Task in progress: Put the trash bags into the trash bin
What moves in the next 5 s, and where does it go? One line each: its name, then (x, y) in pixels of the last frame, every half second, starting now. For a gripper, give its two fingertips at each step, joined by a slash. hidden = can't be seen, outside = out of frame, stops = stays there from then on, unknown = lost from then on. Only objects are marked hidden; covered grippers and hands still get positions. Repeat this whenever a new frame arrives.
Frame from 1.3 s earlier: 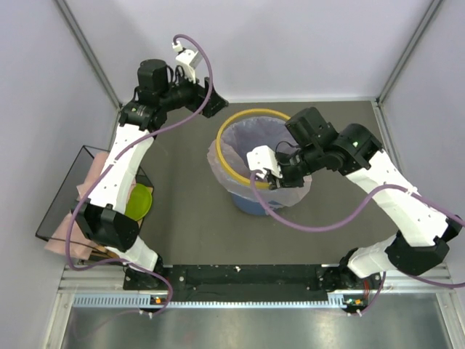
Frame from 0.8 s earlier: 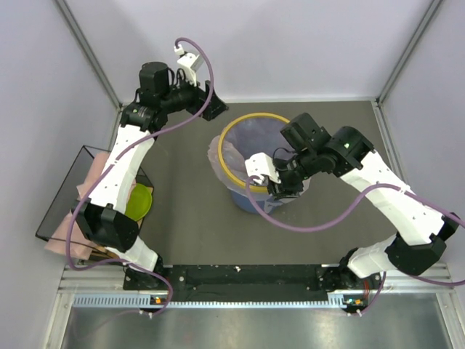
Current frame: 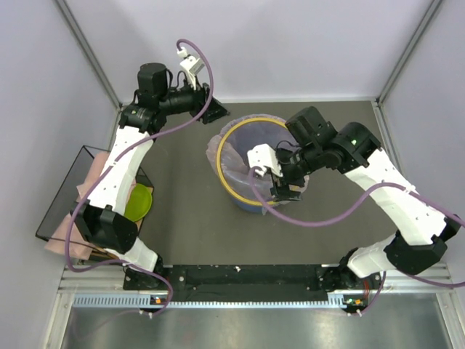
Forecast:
yellow rim ring: (259, 161) (267, 178) (269, 178) (263, 177) (257, 177) (259, 174) (258, 138) (249, 141) (251, 144) stops
robot's left gripper: (222, 104)/(230, 112) (227, 116)/(236, 129) (219, 140)/(230, 160) (239, 143)/(248, 159) (237, 143)/(238, 144) (240, 138)/(241, 139) (231, 114)/(232, 114) (221, 119)/(222, 120) (224, 129)/(225, 129) (225, 126)/(226, 126) (223, 126)/(228, 129)
robot's right gripper: (274, 199)/(268, 174) (270, 179)/(271, 160) (266, 178)/(268, 160) (266, 177)/(268, 160) (264, 177)/(267, 160) (276, 155)/(279, 137) (283, 113)/(298, 96) (282, 118)/(291, 112) (283, 124)/(288, 121) (283, 127)/(287, 124) (280, 130)/(286, 125)

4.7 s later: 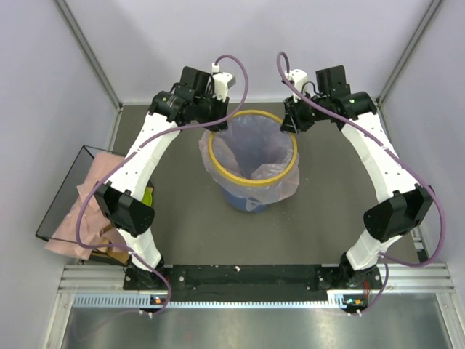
robot's left gripper: (224, 126)/(226, 127) (219, 123)/(229, 127) (209, 118)/(225, 125) (211, 127)/(221, 132) (205, 125)/(223, 132) (213, 111)/(219, 117) (226, 154)/(229, 154) (225, 146)/(228, 148) (235, 116)/(240, 116) (234, 121)/(238, 123) (249, 180)/(248, 184)
robot's right gripper: (282, 129)/(285, 126) (281, 129)/(285, 126) (281, 129)/(283, 127) (277, 131)/(281, 127) (273, 135)/(284, 124) (276, 121)/(285, 111) (271, 154)/(274, 153) (270, 153)/(273, 151) (256, 141)/(260, 136) (256, 147)/(261, 142) (263, 165)/(265, 163)

